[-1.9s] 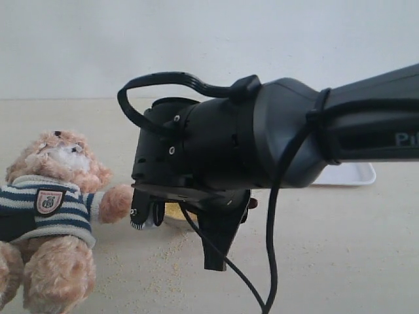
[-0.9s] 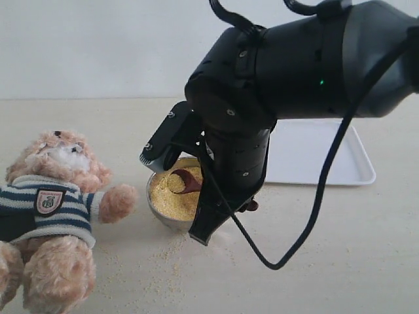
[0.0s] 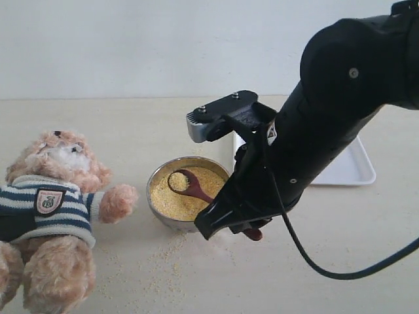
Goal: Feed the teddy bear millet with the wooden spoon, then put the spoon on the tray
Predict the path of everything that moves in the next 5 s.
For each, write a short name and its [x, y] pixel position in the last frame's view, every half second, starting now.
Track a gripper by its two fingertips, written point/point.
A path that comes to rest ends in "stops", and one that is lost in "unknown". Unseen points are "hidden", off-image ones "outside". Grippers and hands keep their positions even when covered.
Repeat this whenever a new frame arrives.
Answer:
dark wooden spoon: [213, 203] [215, 199] [192, 184] [168, 169] [145, 154] [109, 160] [102, 158] [98, 164] hidden hidden hidden
robot's right gripper: [229, 226]/[240, 218] [229, 221]/[240, 214] [236, 226]/[247, 219] [217, 215]/[227, 206] [170, 178]/[181, 168] [130, 178]/[141, 167] [125, 170]/[135, 159] [125, 178]/[131, 164] [122, 166]/[125, 151] [120, 170]/[120, 154] [130, 161]/[129, 145]

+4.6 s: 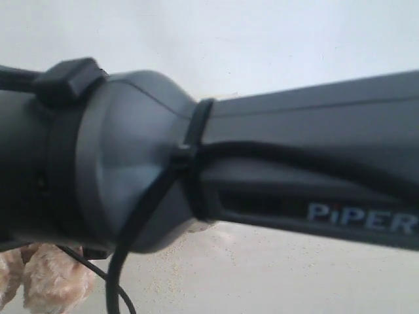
dark wooden spoon: hidden hidden [113, 145] hidden hidden hidden hidden [213, 205] [214, 194] [216, 189] [219, 187]
robot's right gripper: [126, 170]/[126, 154] [130, 161]/[130, 145] [130, 162]/[132, 146] [227, 165]/[234, 151] [261, 179]/[263, 165] [248, 190]/[248, 176] [239, 201]/[238, 188] [229, 212]/[231, 198] [230, 209]/[237, 197] [236, 215]/[244, 205] [231, 210]/[240, 202]

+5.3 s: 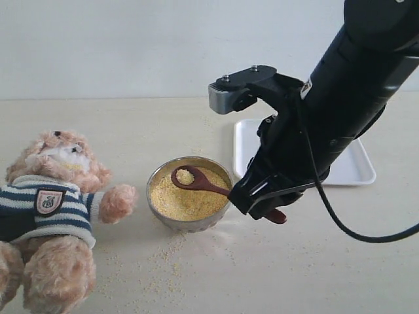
dark wooden spoon: [227, 194] [199, 189] [143, 162] [103, 160] [101, 159] [100, 158] [98, 157] hidden hidden [84, 138] [145, 139]
robot's right gripper: [247, 213]/[256, 205] [223, 209]/[232, 200] [168, 181]/[178, 169] [130, 176]/[140, 165] [130, 168]/[138, 156] [119, 166]/[124, 151] [124, 166]/[125, 151] [133, 163]/[131, 147] [124, 152]/[122, 136] [123, 151]/[121, 135] [148, 158]/[152, 143]

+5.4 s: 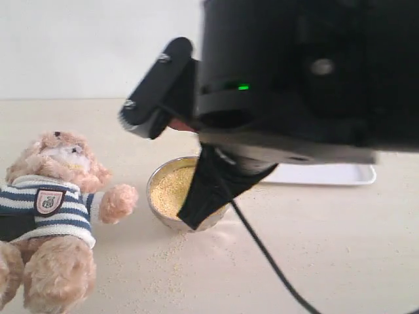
dark wooden spoon: [208, 140] [307, 150] [327, 133] [302, 146] stops
robot's right gripper: [234, 165]/[244, 152] [327, 177]/[341, 174] [323, 153]/[334, 152] [305, 164]/[314, 163] [299, 165]/[316, 164] [299, 132]/[310, 132] [357, 129]/[358, 129] [357, 126]/[358, 126] outside outside outside

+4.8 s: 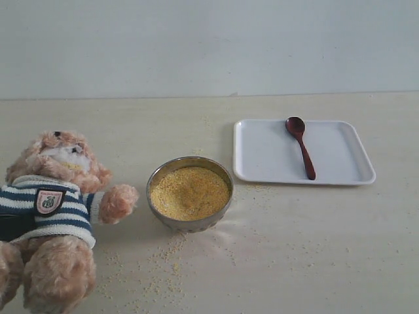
teddy bear in striped sweater: [51, 219] [51, 219] [51, 219] [51, 219] [51, 219] [51, 217] [51, 207] [49, 213] [56, 221] [63, 227] [69, 228]
robot's left gripper: [32, 232]/[40, 218] [32, 232]/[40, 218] [32, 232]/[40, 218] [32, 232]/[40, 218] [32, 232]/[40, 218] [33, 232]/[40, 218] [32, 221]/[39, 208] [31, 227]/[39, 214] [47, 221]/[56, 210] [54, 239]/[63, 228] [47, 235]/[63, 209]

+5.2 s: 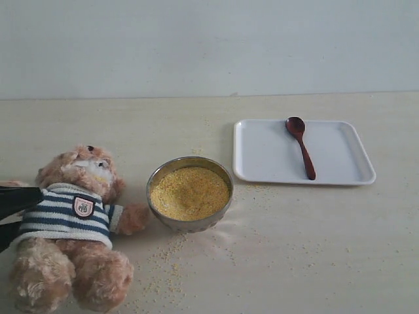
robot's left gripper: [38, 222]/[48, 194] outside outside outside outside outside outside outside outside outside outside

